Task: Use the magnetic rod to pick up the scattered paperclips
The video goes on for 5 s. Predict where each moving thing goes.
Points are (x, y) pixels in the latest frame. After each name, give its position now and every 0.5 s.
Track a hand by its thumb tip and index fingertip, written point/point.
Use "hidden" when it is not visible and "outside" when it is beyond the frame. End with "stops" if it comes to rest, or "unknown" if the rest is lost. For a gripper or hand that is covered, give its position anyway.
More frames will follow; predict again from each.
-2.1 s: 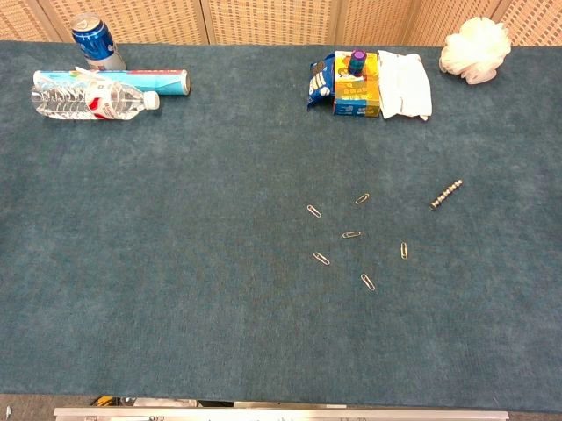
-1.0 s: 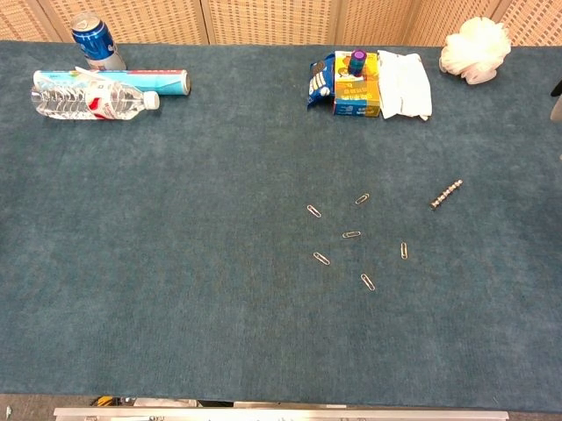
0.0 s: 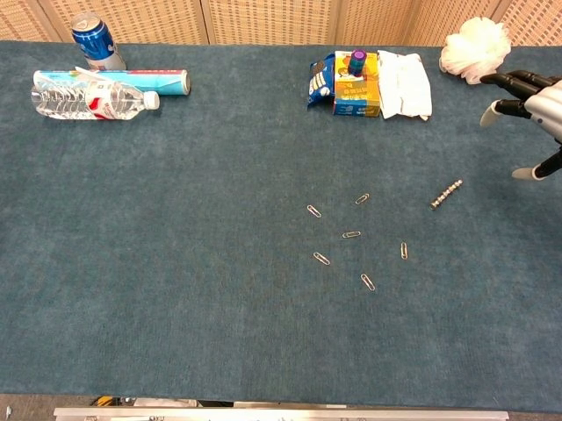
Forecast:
silver five-fingered robot hand: (514, 175)/(483, 125) (493, 173)/(469, 148) (482, 183)/(460, 164) (476, 190)/(453, 169) (476, 197)/(452, 171) (469, 194)/(453, 176) (465, 193)/(449, 178) (462, 193)/(448, 180) (461, 193)/(449, 181) stops

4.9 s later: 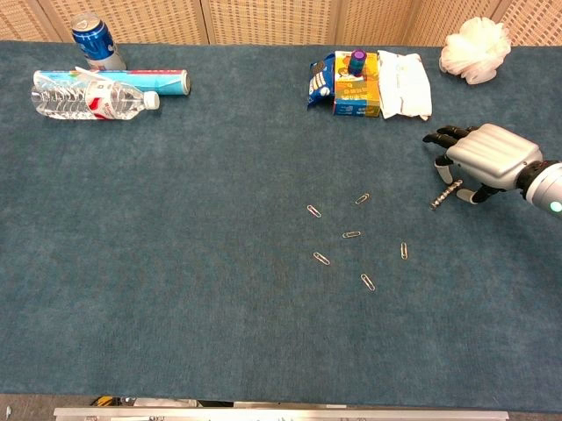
beaded metal magnetic rod: (446, 195) (448, 195) (449, 195) (454, 190) (449, 188) (432, 199) (414, 218) (404, 218) (382, 216) (363, 211) (369, 193)
metal paperclip: (404, 251) (404, 251) (404, 251) (404, 251) (404, 251) (404, 251) (404, 251) (396, 244) (376, 238) (357, 234) (362, 217)
metal paperclip: (351, 234) (351, 234) (351, 234) (351, 234) (351, 234) (351, 234) (351, 234) (351, 234) (351, 235) (351, 232) (357, 215)
silver five-fingered robot hand: (458, 193)/(450, 182) (458, 192)/(453, 184) (459, 189)/(455, 181) (462, 182)/(458, 176) (457, 180)/(451, 174) (440, 193)/(434, 187) (421, 210)/(414, 204) (410, 211)/(402, 206) (388, 209)/(380, 204) (367, 205)/(360, 200) (373, 187)/(366, 182)

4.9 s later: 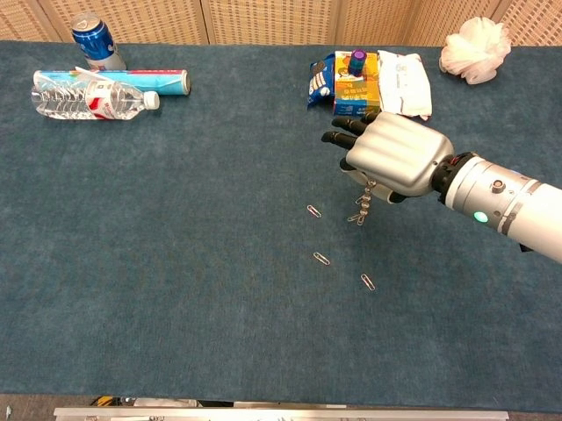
beaded metal magnetic rod: (368, 196) (372, 185) (370, 183) (357, 186) (336, 190) (323, 196) (326, 193) (358, 181) (366, 201) (373, 230) (379, 254)
metal paperclip: (361, 219) (365, 207) (363, 205) (351, 209) (331, 212) (319, 218) (321, 216) (351, 204) (359, 226) (369, 254) (376, 277)
metal paperclip: (356, 218) (360, 205) (359, 204) (346, 207) (326, 211) (313, 216) (316, 214) (345, 203) (353, 223) (362, 252) (369, 276)
metal paperclip: (362, 199) (362, 199) (363, 203) (352, 207) (332, 211) (319, 216) (321, 214) (351, 203) (359, 223) (368, 251) (375, 275)
metal paperclip: (313, 210) (313, 210) (313, 210) (313, 210) (313, 210) (313, 210) (317, 210) (345, 197) (352, 217) (360, 246) (367, 269)
silver five-fingered robot hand: (372, 189)/(365, 184) (377, 178)/(370, 173) (375, 177)/(367, 172) (361, 181)/(354, 175) (341, 184)/(333, 179) (327, 189)/(319, 184) (329, 187)/(321, 182) (363, 175)/(355, 168) (371, 195)/(363, 190) (379, 226)/(370, 221) (385, 252)/(376, 246)

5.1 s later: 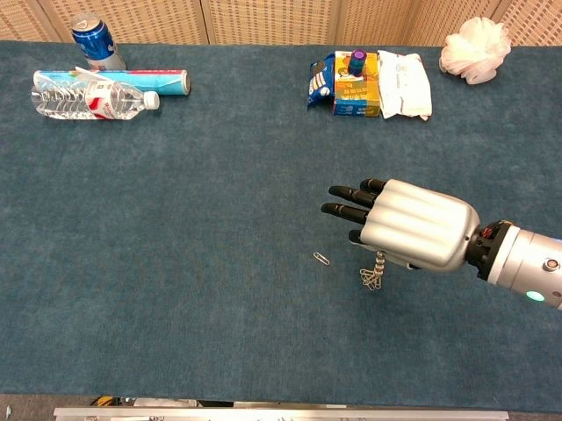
beaded metal magnetic rod: (380, 259) (375, 262) (376, 266) (372, 261) (359, 251) (344, 237) (372, 206) (414, 183) (428, 191) (433, 196) (424, 196)
metal paperclip: (378, 282) (373, 286) (374, 289) (370, 285) (357, 274) (341, 260) (366, 230) (402, 209) (415, 214) (427, 224) (425, 223)
metal paperclip: (371, 280) (365, 284) (367, 288) (363, 283) (349, 272) (334, 258) (359, 227) (396, 205) (409, 211) (422, 222) (423, 217)
metal paperclip: (376, 280) (371, 283) (373, 287) (369, 282) (355, 271) (340, 257) (364, 227) (402, 206) (415, 212) (425, 221) (425, 218)
metal paperclip: (368, 274) (364, 276) (364, 279) (360, 275) (346, 265) (331, 251) (357, 220) (395, 200) (409, 207) (419, 216) (421, 216)
metal paperclip: (367, 282) (370, 284) (371, 287) (368, 282) (354, 272) (339, 258) (363, 227) (400, 206) (414, 212) (423, 221) (423, 219)
silver five-fingered robot hand: (386, 256)/(377, 251) (380, 261)/(371, 255) (381, 263)/(371, 258) (378, 260)/(368, 254) (365, 248)/(355, 243) (349, 233)/(340, 228) (379, 201)/(370, 195) (420, 180)/(412, 174) (433, 189)/(425, 182) (448, 199)/(423, 177) (483, 178)/(444, 132)

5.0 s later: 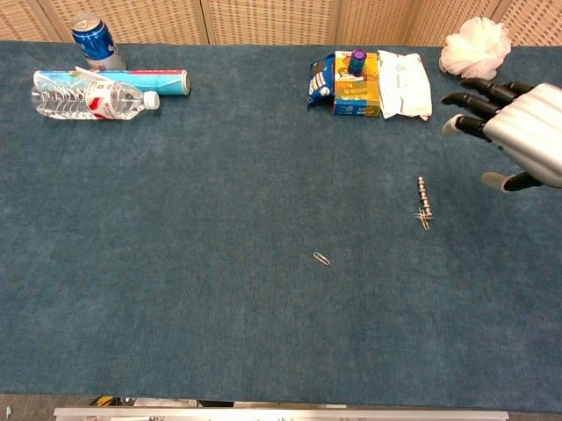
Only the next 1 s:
silver five-fingered robot hand: (483, 178)/(444, 132) (560, 140)/(547, 83) outside

